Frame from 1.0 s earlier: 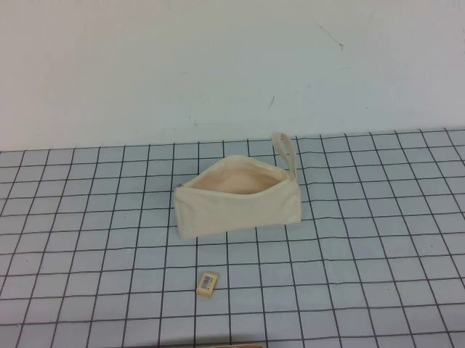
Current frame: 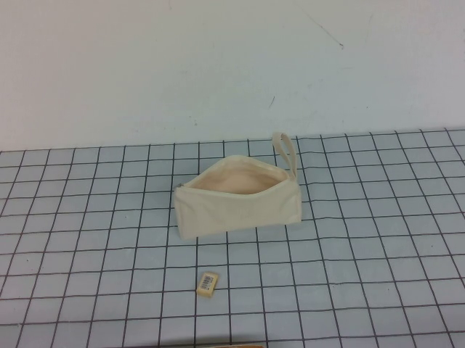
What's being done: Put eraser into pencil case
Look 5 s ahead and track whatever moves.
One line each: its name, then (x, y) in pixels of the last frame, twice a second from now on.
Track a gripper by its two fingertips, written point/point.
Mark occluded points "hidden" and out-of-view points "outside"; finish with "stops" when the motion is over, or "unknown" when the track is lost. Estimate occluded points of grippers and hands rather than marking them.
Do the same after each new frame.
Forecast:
robot's left gripper: outside outside outside outside outside (61, 250)/(61, 250) (191, 262)/(191, 262) (193, 273)/(215, 282) (196, 282)/(207, 288) (233, 154)/(244, 161) (214, 126)/(239, 143)

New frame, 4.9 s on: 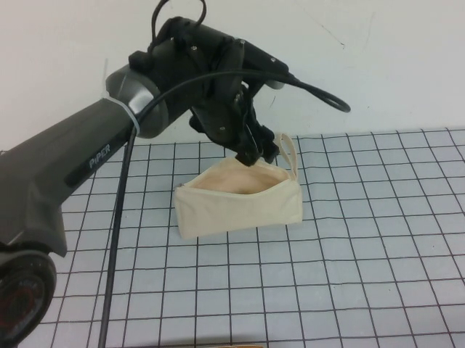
robot's left gripper: (224, 137)/(252, 156) (193, 40)/(194, 40) outside (136, 217)/(136, 217) outside (29, 308)/(29, 308) outside outside stops

